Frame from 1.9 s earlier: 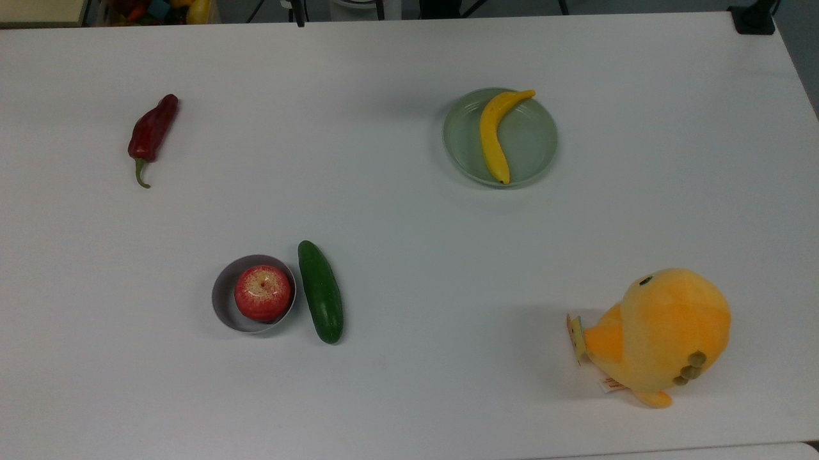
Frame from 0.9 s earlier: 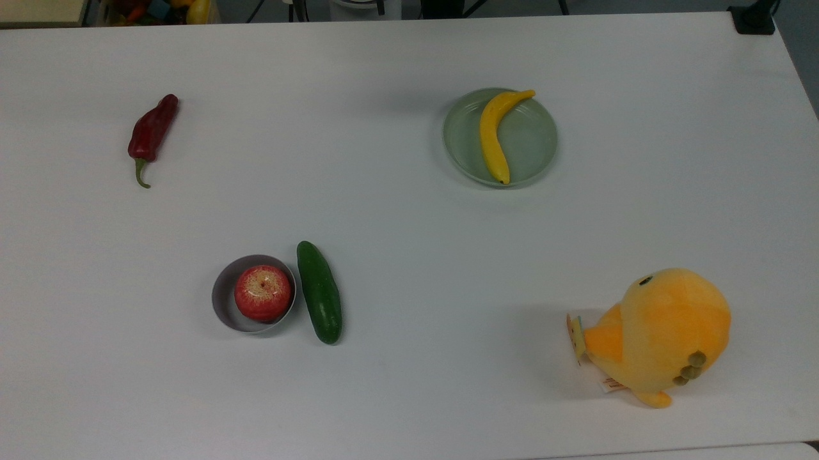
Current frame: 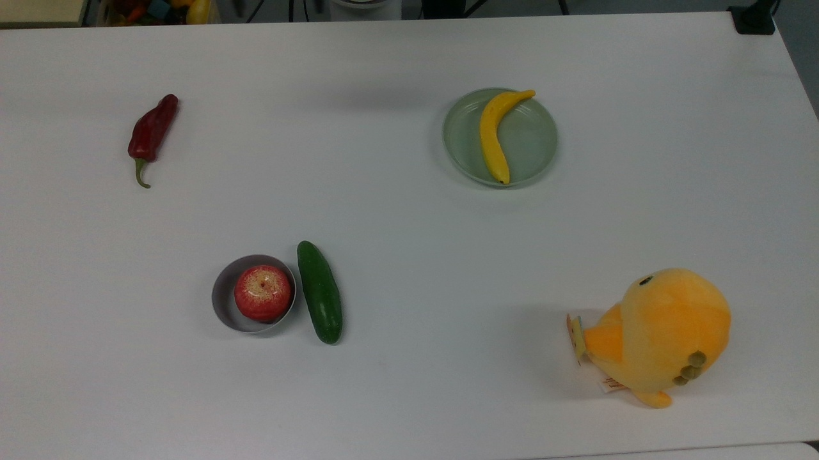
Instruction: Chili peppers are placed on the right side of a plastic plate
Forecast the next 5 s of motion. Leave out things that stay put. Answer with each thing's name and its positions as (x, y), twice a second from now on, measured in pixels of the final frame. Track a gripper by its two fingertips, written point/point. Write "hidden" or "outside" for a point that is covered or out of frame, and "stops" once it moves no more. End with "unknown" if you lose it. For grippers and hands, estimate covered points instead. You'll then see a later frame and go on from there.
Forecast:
red chili pepper: (152, 132) (152, 132) (152, 132) (152, 132) (152, 132) (152, 132) (147, 132) (147, 130) (144, 128) (146, 114) (163, 86)
gripper: (242, 12)/(312, 8) (167, 34)/(235, 37) (139, 82)/(201, 89) (128, 104)/(184, 115) (124, 123)/(177, 135) (115, 128)/(166, 142) (128, 133)/(156, 139) (130, 134)/(154, 138) (130, 134)/(154, 138) (130, 116)/(156, 119) (141, 89)/(169, 92)

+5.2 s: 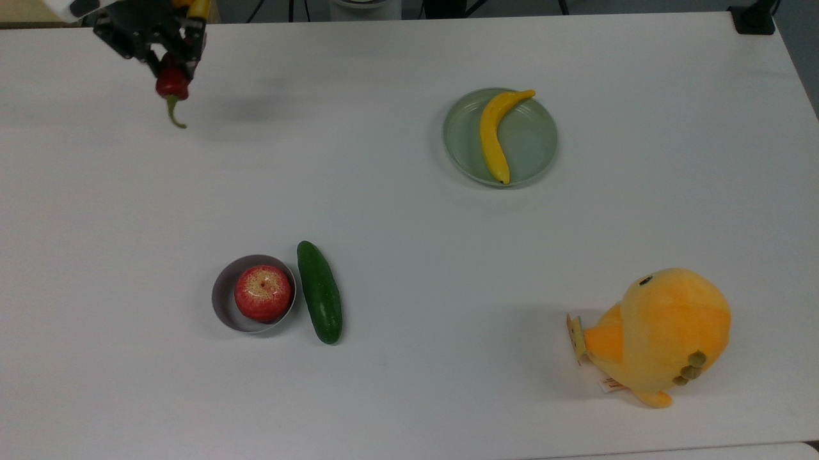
red chili pepper: (174, 72) (266, 54) (366, 64) (408, 95) (416, 115) (418, 127) stops
gripper: (161, 73)/(189, 74) (247, 50)/(275, 46) (358, 63)/(383, 53) (400, 104)/(422, 94) (408, 128)/(430, 119) (405, 136)/(433, 126) (394, 135)/(445, 121) (387, 104)/(445, 94) (339, 42)/(405, 44) outside outside

